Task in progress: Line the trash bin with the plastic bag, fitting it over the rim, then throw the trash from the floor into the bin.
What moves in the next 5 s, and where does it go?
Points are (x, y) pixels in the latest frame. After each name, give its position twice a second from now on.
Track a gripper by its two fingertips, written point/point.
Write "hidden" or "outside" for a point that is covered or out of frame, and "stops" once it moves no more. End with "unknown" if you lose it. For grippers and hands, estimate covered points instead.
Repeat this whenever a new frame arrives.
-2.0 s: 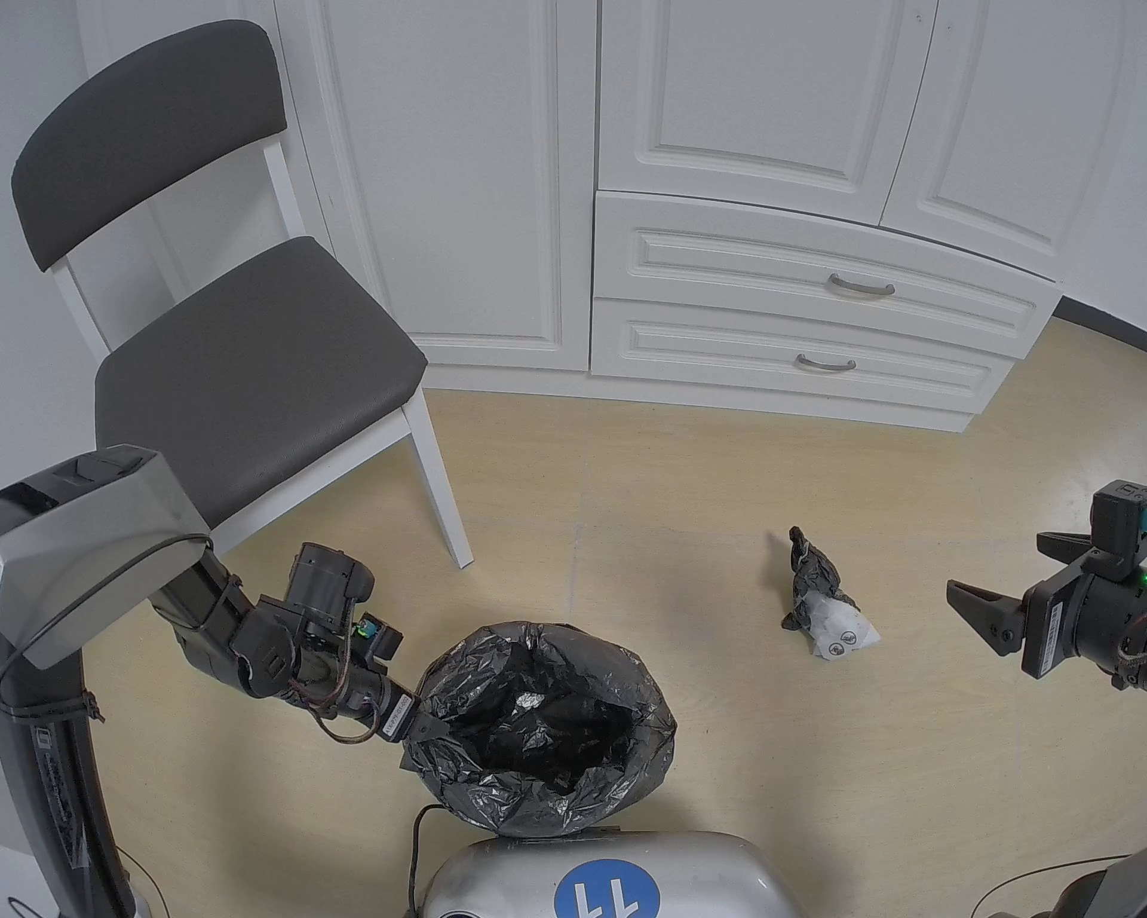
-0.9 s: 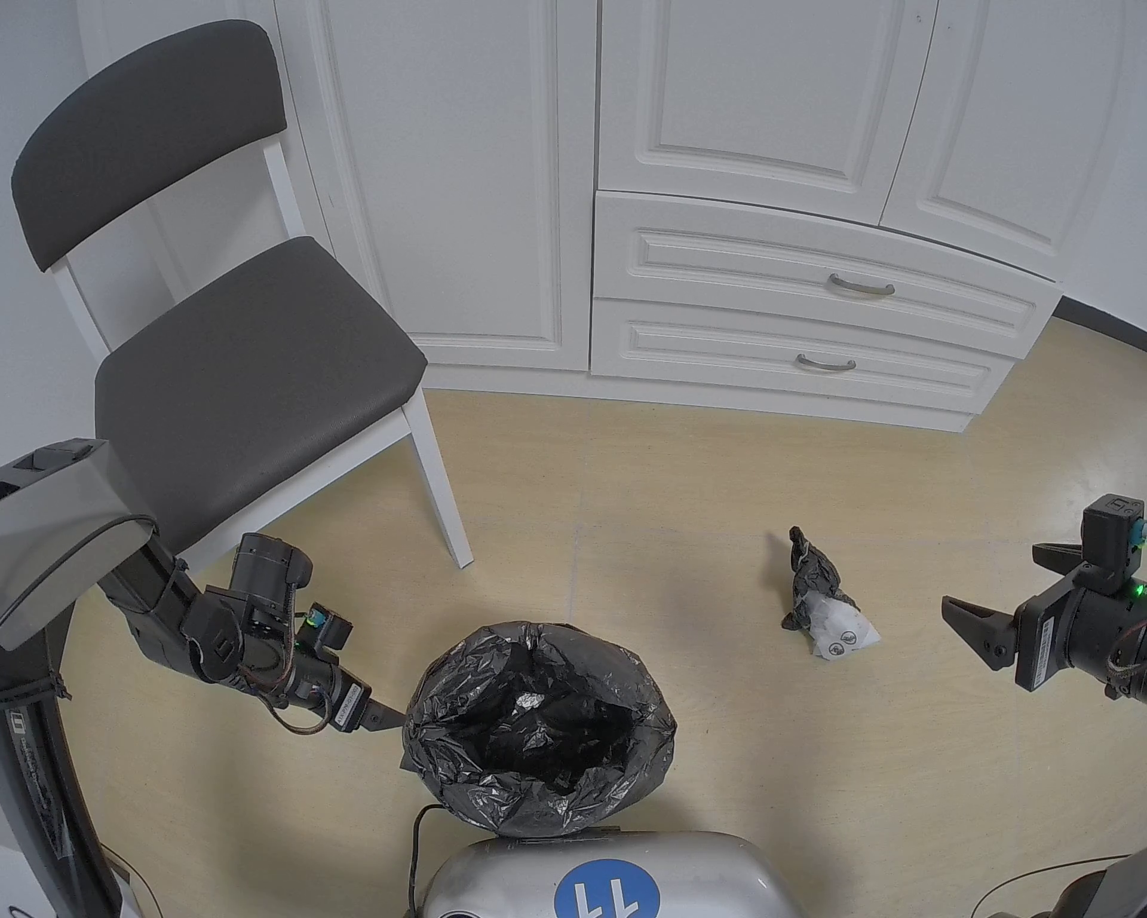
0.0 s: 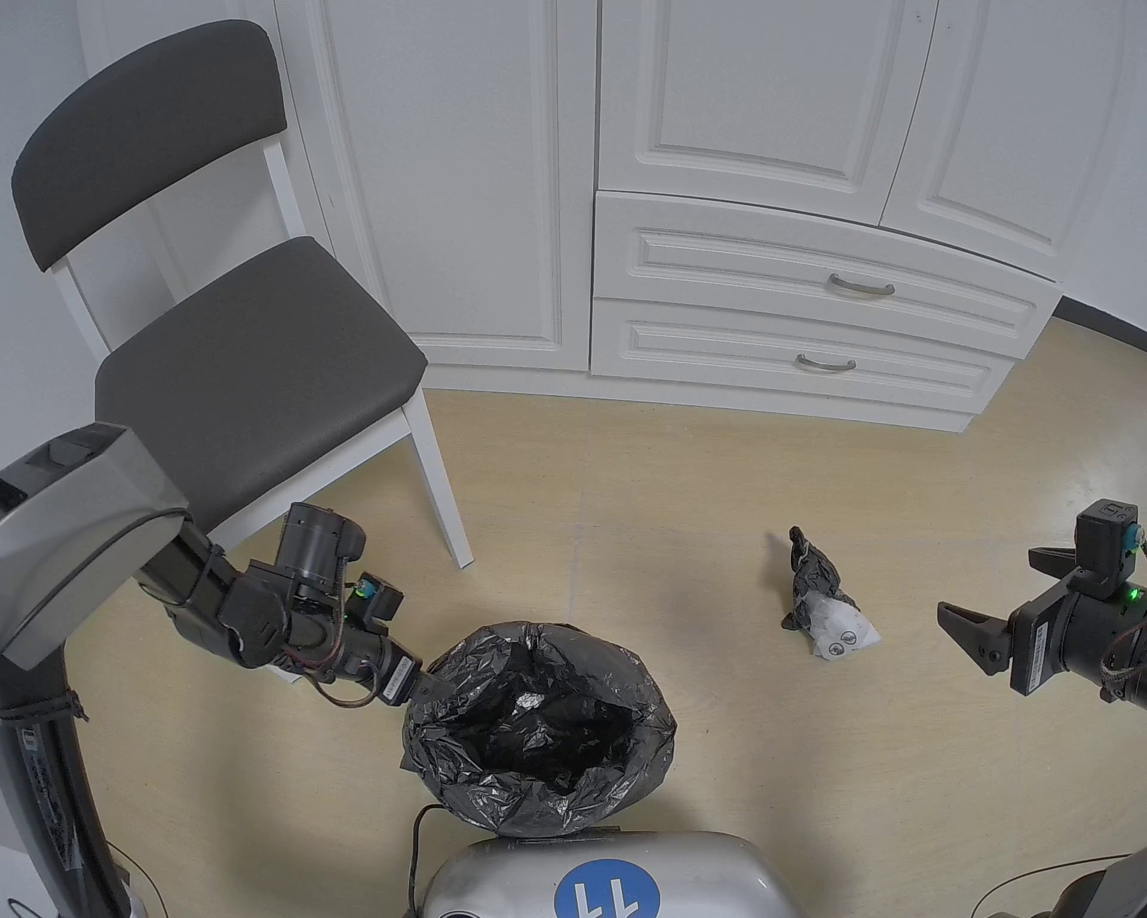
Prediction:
robot's left gripper: (386, 639)/(450, 686) (424, 643)/(484, 690) (410, 649)/(470, 696) (399, 651)/(461, 696) (431, 649)/(494, 697) (444, 633)/(511, 672) (457, 614)/(531, 638) (433, 652)/(506, 686) (385, 673)/(457, 713) (359, 672)/(430, 713) (410, 638)/(482, 681)
robot's right gripper: (945, 608)/(1031, 557) (942, 611)/(1029, 559) (935, 617)/(1022, 566) (939, 615)/(1026, 564) (936, 620)/(1023, 569) (938, 619)/(1025, 568) (938, 619)/(1025, 569) (939, 622)/(1026, 569) (947, 628)/(1032, 571) (948, 632)/(1032, 573) (936, 632)/(1020, 573)

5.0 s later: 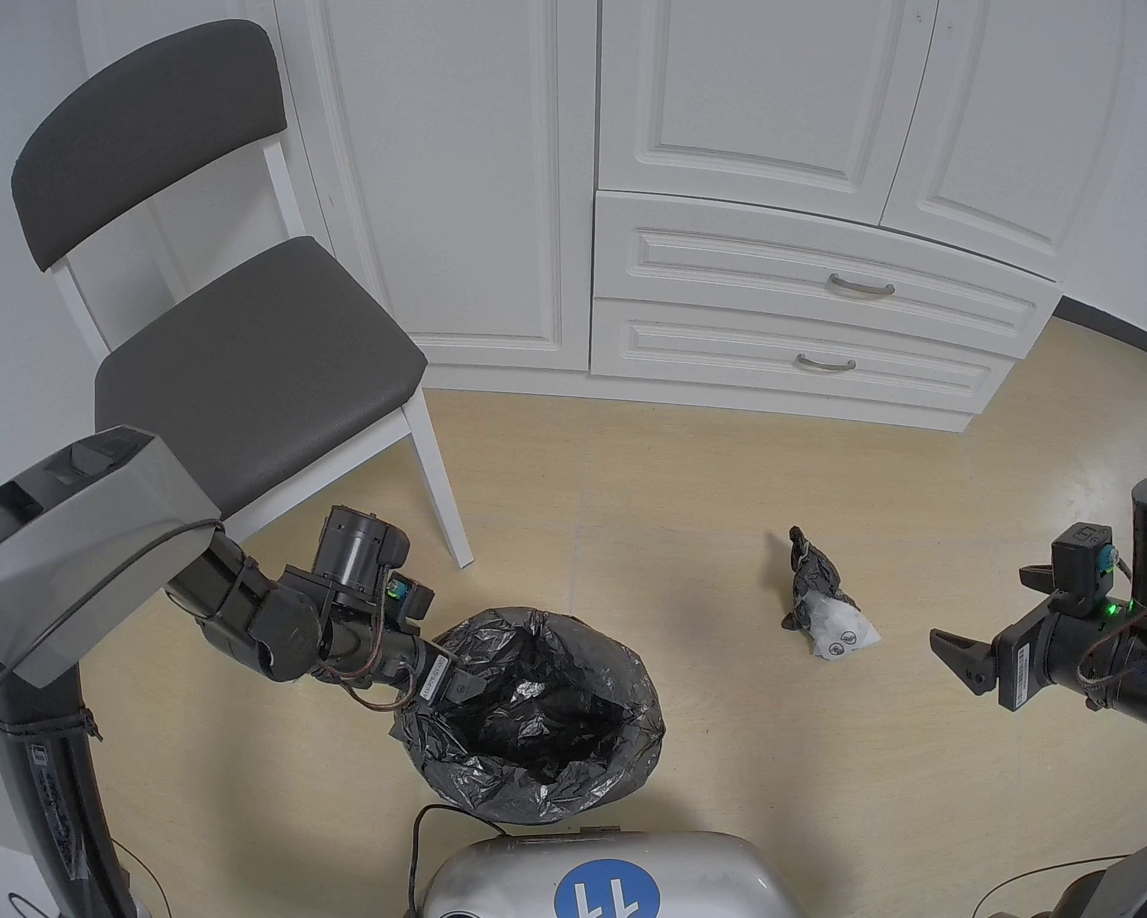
crumpled black and white trash: (824, 601) (824, 601) (824, 601) (824, 601) (824, 601) (824, 601) (824, 601) (824, 603) (822, 608) (817, 586) (788, 530)
robot's left gripper: (408, 639)/(480, 682) (406, 631)/(483, 669) (386, 600)/(466, 646) (375, 553)/(461, 603) (359, 524)/(448, 578) (349, 515)/(438, 569) (347, 518)/(436, 571) (345, 518)/(433, 570) (335, 520)/(423, 571) (330, 509)/(418, 560) (313, 489)/(402, 538)
robot's right gripper: (937, 634)/(1022, 575) (910, 593)/(997, 550) (881, 553)/(971, 529) (815, 477)/(908, 466) (787, 515)/(869, 509) (764, 565)/(837, 563) (778, 570)/(842, 576) (788, 570)/(845, 581) (792, 606)/(841, 614) (821, 587)/(825, 588) (818, 527)/(823, 527)

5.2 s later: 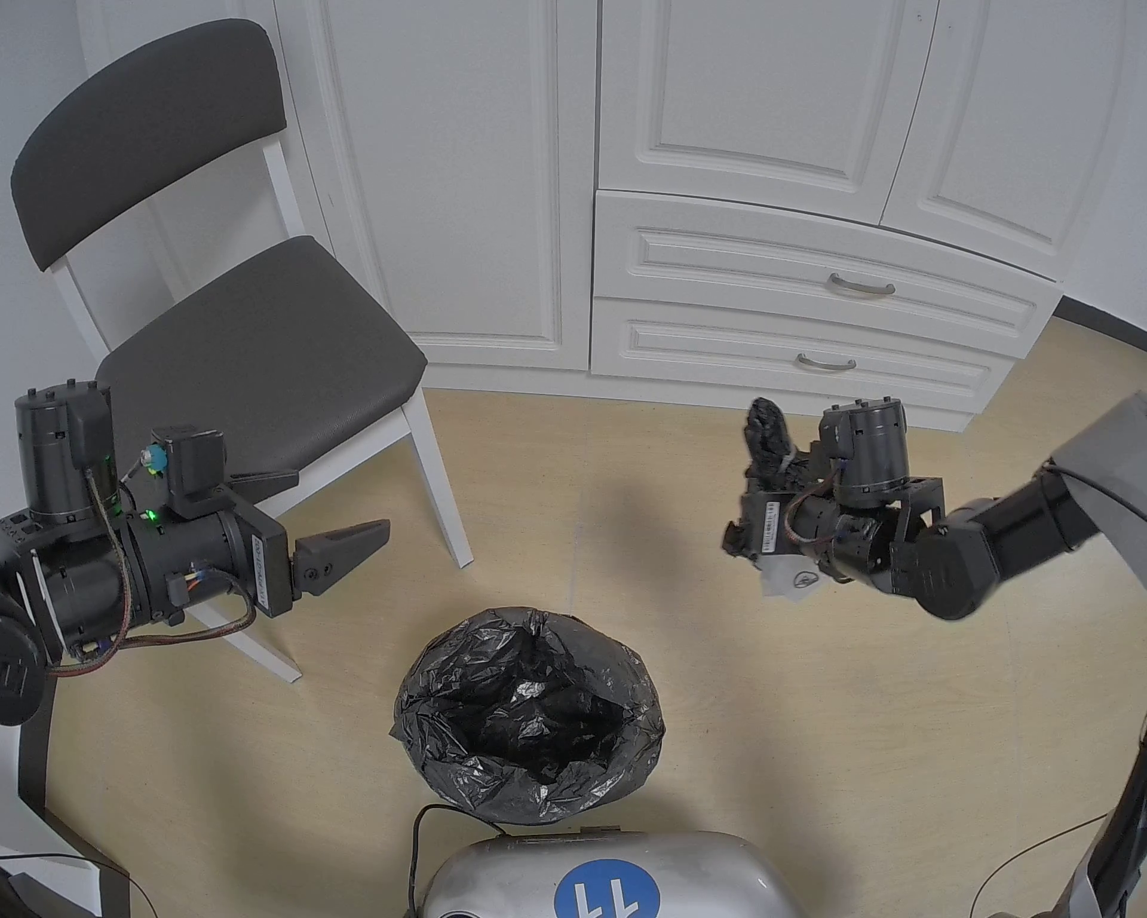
crumpled black and white trash: (774, 504) (649, 575) (523, 646) (512, 665) (529, 672) (522, 684) (520, 699) (525, 717) stops
robot's left gripper: (295, 478)/(383, 525) (233, 442)/(319, 484) (162, 408)/(244, 445) (156, 404)/(238, 440) (154, 403)/(236, 439) (153, 404)/(235, 440) (153, 404)/(235, 439) (153, 403)/(235, 439) (156, 406)/(238, 442) (132, 389)/(208, 414) (73, 351)/(140, 355)
robot's right gripper: (769, 509)/(775, 508) (606, 496)/(613, 496) (489, 645)/(496, 644) (499, 668)/(505, 667) (520, 679)/(525, 678) (511, 739)/(517, 737) (502, 701)/(526, 697) (472, 706)/(559, 690) (523, 701)/(615, 663) (764, 580)/(855, 544) (951, 521)/(1033, 501)

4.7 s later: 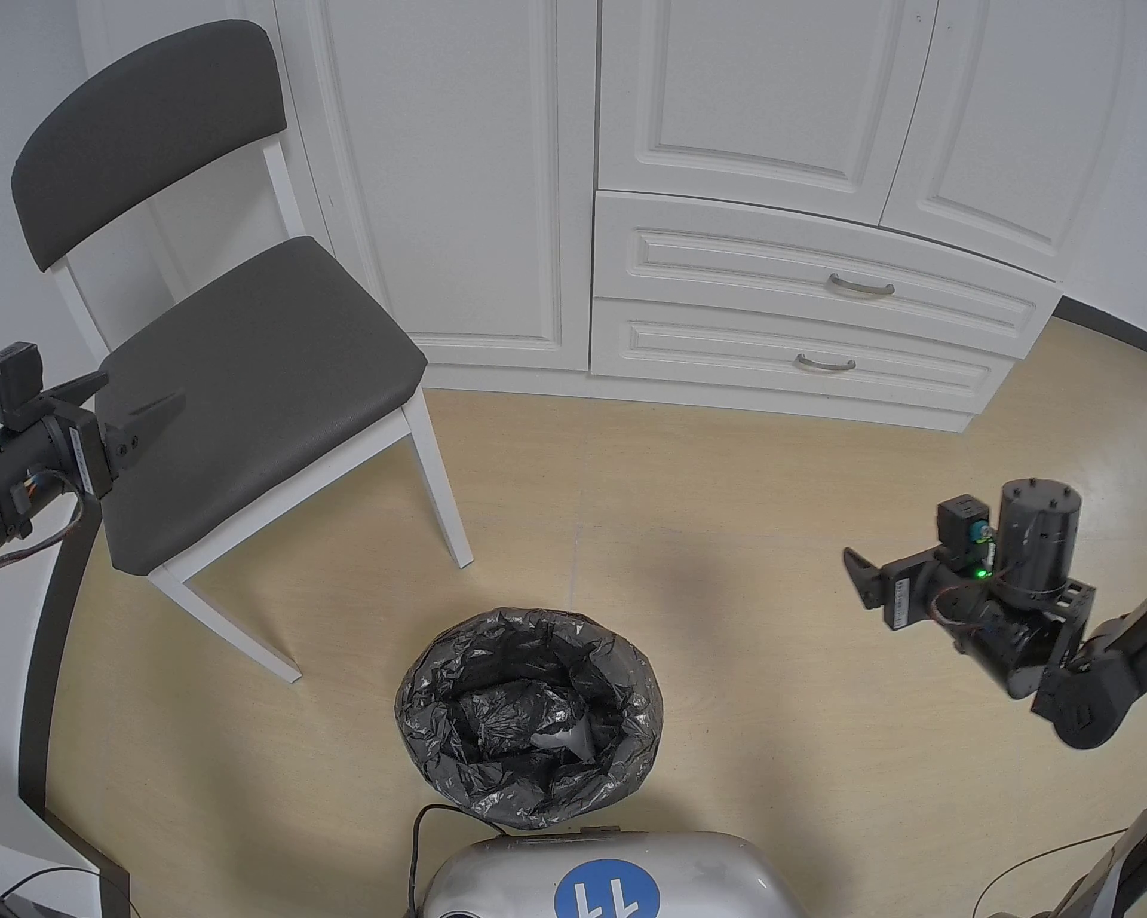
robot's left gripper: (104, 377)/(177, 393) (46, 344)/(104, 341) outside outside outside outside/(3, 777) (53, 768)/(138, 816) stops
robot's right gripper: (849, 553)/(937, 523) (1046, 430)/(1119, 435) outside outside outside outside outside outside outside (1121, 723)/outside (1115, 738)/outside

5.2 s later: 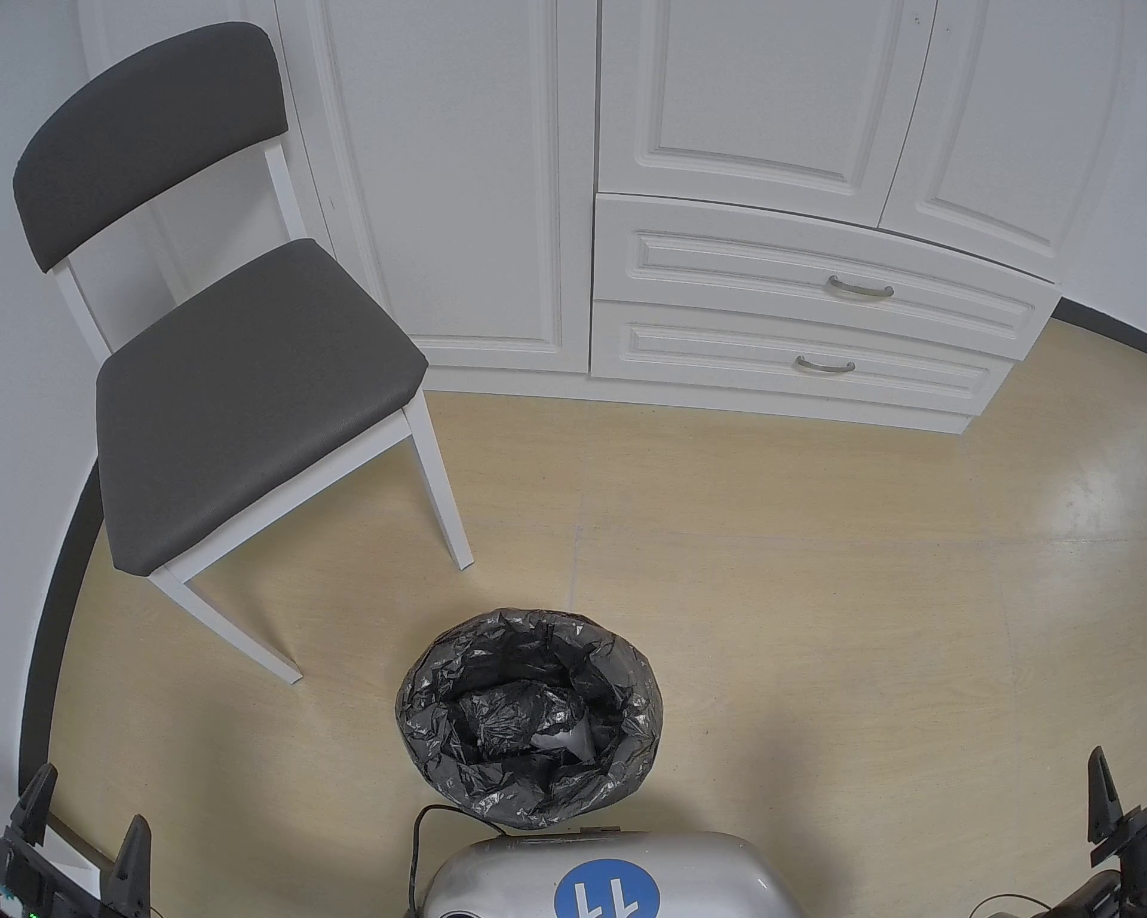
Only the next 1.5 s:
robot's right gripper: (1098, 750)/outside (1107, 741)/outside (1079, 769)/(1141, 730) (1064, 785)/(1128, 740)

